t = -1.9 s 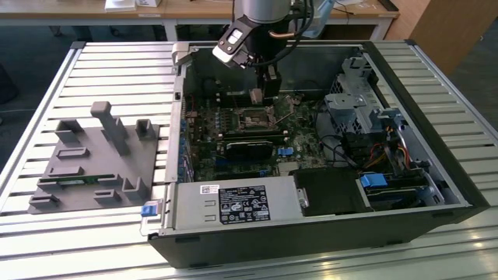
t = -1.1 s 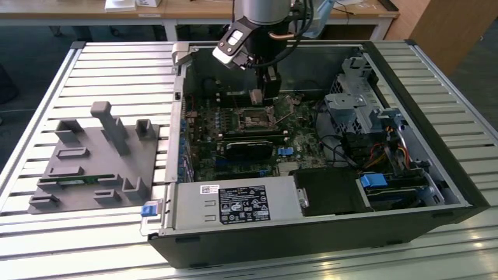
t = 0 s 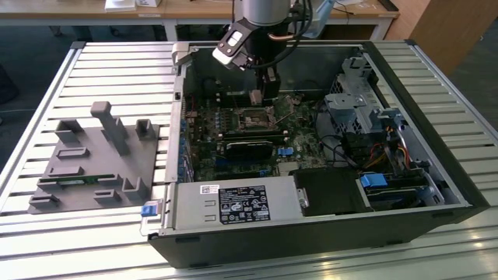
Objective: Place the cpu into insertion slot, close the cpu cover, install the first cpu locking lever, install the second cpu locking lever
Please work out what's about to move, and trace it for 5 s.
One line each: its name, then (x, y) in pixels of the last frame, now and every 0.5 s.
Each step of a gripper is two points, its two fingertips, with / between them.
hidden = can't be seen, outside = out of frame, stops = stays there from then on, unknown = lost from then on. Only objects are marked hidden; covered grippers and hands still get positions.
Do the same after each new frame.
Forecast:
silver CPU chip: (260, 96) (259, 99) (258, 100) (258, 102) (258, 102) (258, 103) (258, 104) stops
gripper: (266, 110)/(262, 95) (265, 111)/(261, 97) (264, 114)/(260, 100) (264, 116)/(260, 102) (264, 116)/(260, 102) stops

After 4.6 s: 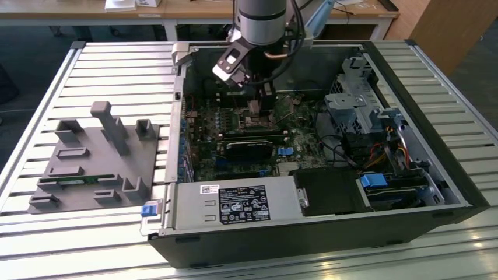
silver CPU chip: (258, 107) (257, 108) (257, 110) (257, 111) (256, 113) (255, 115) stops
gripper: (263, 119)/(260, 105) (263, 120)/(260, 106) (263, 122)/(259, 108) (261, 124)/(258, 110) (260, 125)/(257, 111) (260, 127)/(257, 113) stops

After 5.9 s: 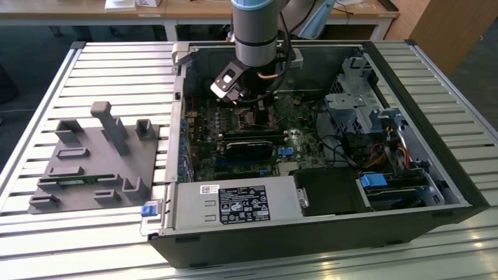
gripper: (258, 130)/(256, 116) (258, 131)/(255, 115) (258, 130)/(255, 115) (259, 129)/(255, 114) (259, 127)/(256, 111) (259, 126)/(256, 111) (258, 124)/(256, 114) (258, 120)/(257, 117) stops

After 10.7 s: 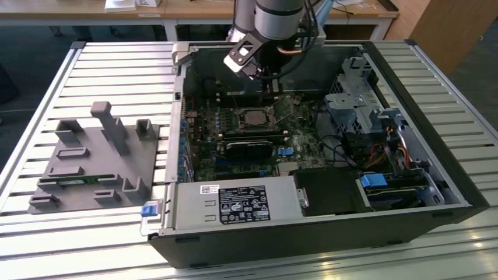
gripper: (265, 106)/(265, 106) (266, 104)/(266, 104) (269, 104)/(269, 104) (274, 104)/(273, 103) (277, 103)/(277, 103) (280, 103)/(280, 103) (282, 103)/(282, 103) (285, 103)/(285, 103) (287, 103)/(287, 103) stops

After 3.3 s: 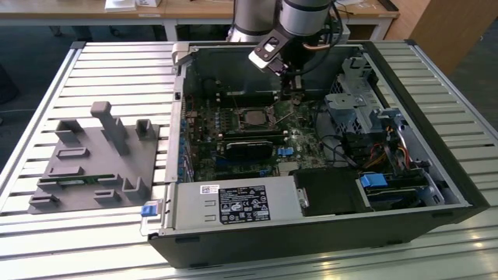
gripper: (284, 103)/(284, 103) (286, 103)/(286, 103) (288, 103)/(288, 103) (290, 103)/(290, 103) (292, 103)/(292, 103) (293, 103)/(293, 103) (295, 103)/(295, 103) stops

